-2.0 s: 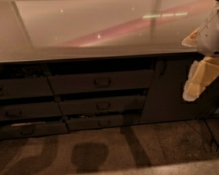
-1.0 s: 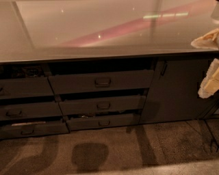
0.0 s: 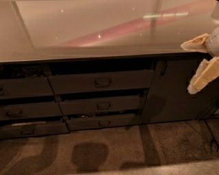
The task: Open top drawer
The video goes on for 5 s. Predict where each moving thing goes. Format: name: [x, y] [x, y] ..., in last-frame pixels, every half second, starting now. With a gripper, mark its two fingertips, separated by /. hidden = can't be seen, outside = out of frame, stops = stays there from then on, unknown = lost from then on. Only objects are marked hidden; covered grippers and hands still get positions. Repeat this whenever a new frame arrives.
robot gripper: [182, 46]/[191, 92] [167, 53]/[173, 88] [154, 57]/[160, 88] [145, 58]/[152, 88] [142, 57]/[146, 89] [143, 58]/[147, 89] [144, 62]/[146, 89] [147, 64]/[147, 89] [145, 64]/[147, 90] [142, 64]/[146, 90] [143, 63]/[148, 91]

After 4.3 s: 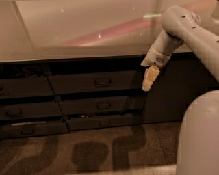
robot gripper: [141, 64]/[145, 90] [143, 63]/[148, 91] [144, 62]/[150, 92] [145, 62]/[151, 93] [145, 62]/[149, 92] [145, 63]/[149, 91] [140, 63]/[143, 91] [134, 64]/[138, 91] [136, 66]/[139, 93] [143, 65]/[145, 92] [142, 66]/[144, 93]

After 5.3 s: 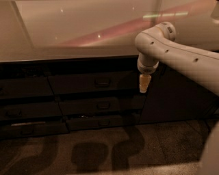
robot gripper: [141, 66]/[143, 92] [140, 68]/[142, 93] [136, 68]/[140, 94] [132, 69]/[137, 95] [129, 69]/[137, 96] [127, 69]/[136, 96] [128, 69]/[136, 96] [132, 70]/[137, 95] [134, 70]/[139, 96] [134, 70]/[140, 97] [133, 69]/[140, 98]

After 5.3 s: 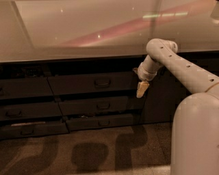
dark gray drawer: [101, 79] [101, 80] [101, 80] [101, 80] [101, 80] [101, 84] [102, 86] [102, 87] [102, 89] [102, 90] [102, 91]
robot gripper: [133, 70]/[139, 97] [133, 70]/[136, 91] [133, 70]/[134, 85] [133, 70]/[134, 84] [133, 70]/[134, 84] [132, 75]/[134, 82] [132, 78]/[134, 82] [134, 79]/[136, 83] [134, 80]/[136, 85] [135, 82]/[137, 87] [135, 83]/[137, 88]

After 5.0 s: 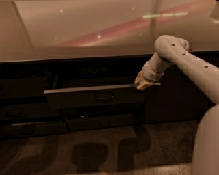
robot gripper: [135, 83]/[137, 88] [135, 84]/[138, 89] [138, 94]/[141, 99] [142, 108]/[145, 113] [146, 123]/[149, 127] [142, 117]/[144, 121] [141, 105]/[143, 108] [143, 96]/[145, 99] [142, 91]/[144, 95] [141, 86]/[143, 90] [140, 86]/[143, 89]

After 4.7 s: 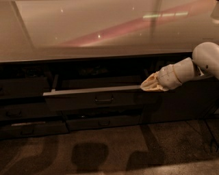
dark gray drawer: [102, 92] [102, 92] [102, 92] [102, 92] [102, 92] [102, 92] [102, 93] [102, 95] [103, 95] [103, 97] [103, 102]
robot gripper: [141, 86]/[143, 90] [140, 86]/[142, 89] [138, 84]/[140, 87] [137, 82]/[139, 85] [139, 81]/[140, 84] [139, 79]/[141, 81] [139, 81]/[141, 83] [139, 84]/[140, 86] [140, 85]/[142, 87] [142, 86]/[144, 91] [144, 83]/[147, 99]

